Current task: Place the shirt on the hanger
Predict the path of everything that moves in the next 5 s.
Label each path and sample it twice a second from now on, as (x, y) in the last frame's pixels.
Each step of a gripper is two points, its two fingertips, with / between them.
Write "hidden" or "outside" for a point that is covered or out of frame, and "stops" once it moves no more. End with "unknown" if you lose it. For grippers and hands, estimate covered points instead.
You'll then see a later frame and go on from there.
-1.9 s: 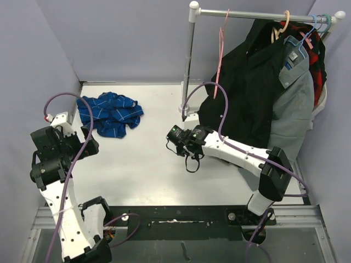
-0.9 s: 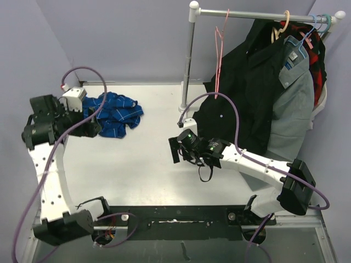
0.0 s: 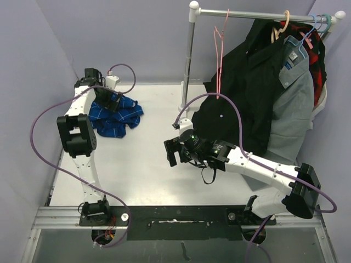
blue plaid shirt: (111, 114) (122, 121) (129, 104) (138, 121) (136, 114) (138, 128) (147, 150) (156, 167) stops
robot's left gripper: (104, 104)/(117, 111) (121, 118)/(121, 118) (121, 80)/(121, 80) (124, 80)/(124, 81) (124, 81)/(124, 82) (123, 89)/(123, 89) (149, 130)/(149, 131) (168, 132)/(169, 147) (131, 116)/(136, 139) (77, 118)/(90, 127) (74, 122)/(89, 131)
robot's right gripper: (168, 158)/(186, 149) (170, 157)/(188, 149) (176, 150)/(194, 139) (170, 156)/(183, 139) (161, 141)/(162, 140) (165, 136)/(166, 135) (179, 167)/(194, 150) (176, 166)/(188, 142) (165, 193)/(160, 170) (146, 209)/(138, 188) (139, 188)/(139, 187)

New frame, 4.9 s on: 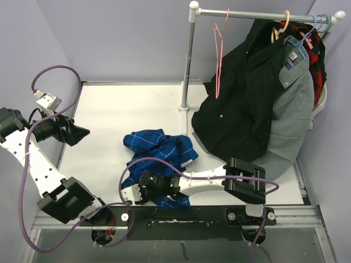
blue plaid shirt: (157, 167) (159, 160) (166, 152) (169, 148) (169, 148) (169, 148) (171, 149) stops
robot's left gripper: (74, 120)/(89, 130) (84, 126)/(96, 135) (131, 144)/(135, 155) (146, 141)/(151, 150) (160, 145)/(164, 155) (165, 154)/(165, 154) (156, 141)/(156, 141) (156, 143)/(156, 143) (156, 144)/(156, 144) (154, 130)/(164, 139) (148, 143)/(157, 150)
robot's right gripper: (139, 192)/(138, 187) (146, 156)/(146, 155) (186, 134)/(187, 134) (194, 137)/(195, 137) (196, 138)/(196, 138) (195, 140)/(198, 138) (192, 148)/(208, 133) (178, 144)/(191, 125) (170, 142)/(174, 134) (181, 130)/(182, 129) (193, 126)/(194, 126)

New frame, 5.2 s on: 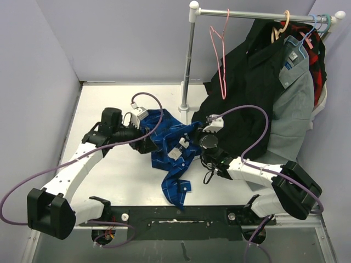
blue plaid shirt: (172, 148) (172, 148) (172, 148) (172, 148) (172, 147) (170, 144) (154, 127) (140, 119) (133, 143) (144, 160) (144, 157)
robot's left gripper: (150, 141)/(158, 148) (164, 142)/(172, 149) (155, 134)/(163, 146) (151, 140)/(156, 149) (156, 143)/(156, 143) (134, 122)/(134, 122) (114, 88)/(114, 88) (83, 55)/(83, 55) (109, 101)/(109, 101) (137, 127)/(137, 127) (137, 118)/(144, 124)
robot's right gripper: (195, 127)/(196, 127) (196, 128)/(197, 128) (198, 127)/(199, 128) (198, 128)/(199, 128) (197, 127)/(198, 127) (195, 121)/(196, 122) (171, 89)/(172, 89) (156, 57)/(157, 56) (164, 135)/(165, 135) (184, 151)/(185, 151) (189, 150)/(190, 151)

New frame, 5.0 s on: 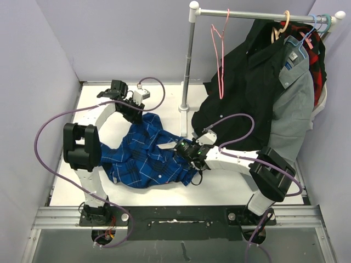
pink wire hanger: (220, 54) (223, 54) (222, 54) (221, 54) (221, 53) (221, 54) (222, 53) (221, 52) (226, 53) (229, 54) (232, 56)
robot's left gripper: (139, 121)/(142, 123) (142, 119)/(154, 128) (147, 142)/(158, 147) (150, 143)/(159, 147) (148, 145)/(158, 152) (145, 139)/(158, 148) (142, 140)/(156, 150) (142, 138)/(155, 148) (140, 141)/(153, 150) (141, 141)/(154, 149) (152, 147)/(157, 150)
robot's right gripper: (190, 151)/(191, 151) (187, 147)/(188, 147) (189, 147)/(189, 148) (184, 138)/(203, 143) (187, 129)/(209, 119) (225, 51)/(254, 48) (203, 67)/(225, 63) (206, 75)/(227, 73) (214, 78)/(221, 77) (215, 78)/(222, 77) (218, 77)/(225, 75)

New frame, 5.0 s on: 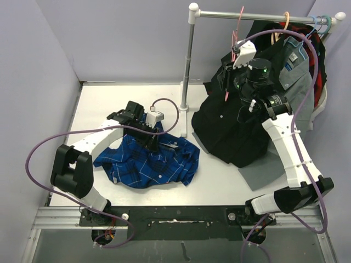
pink wire hanger: (233, 56) (236, 62) (237, 94) (221, 153) (207, 158) (193, 149) (179, 146) (173, 144) (169, 143) stops
robot's left gripper: (152, 147)/(156, 150) (155, 147)/(155, 147) (156, 148)/(156, 148) (153, 143)/(153, 143) (153, 138)/(153, 138) (158, 134)/(158, 135) (158, 135)/(158, 135) (159, 133)/(159, 133) (164, 136)/(164, 136) (168, 144)/(169, 145) (144, 106)/(151, 117)
robot's right gripper: (219, 77)/(225, 75) (220, 74)/(226, 71) (230, 123)/(236, 118) (223, 193)/(225, 189) (213, 183)/(214, 180) (189, 174)/(191, 172) (183, 165)/(185, 163) (176, 161)/(177, 159) (171, 160)/(172, 159) stops

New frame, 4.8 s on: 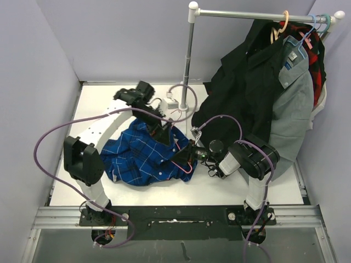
pink wire hanger: (167, 140) (169, 141) (169, 139) (169, 139) (166, 139) (164, 140) (153, 149) (149, 151) (150, 150) stops
robot's left gripper: (162, 134)/(169, 144) (150, 118)/(152, 131) (158, 118)/(156, 130) (162, 127)/(159, 138) (166, 142)/(164, 145) (161, 142)/(160, 146) (157, 144)/(155, 149) (156, 143)/(154, 148) (156, 140)/(154, 145) stops
robot's right gripper: (170, 158)/(171, 157) (171, 159)/(172, 157) (172, 157)/(173, 154) (172, 156)/(173, 154) (172, 156)/(173, 153) (173, 156)/(175, 147) (186, 145)/(189, 135) (195, 143)/(202, 140) (179, 149)/(188, 143) (179, 154)/(189, 146) (177, 152)/(186, 146)

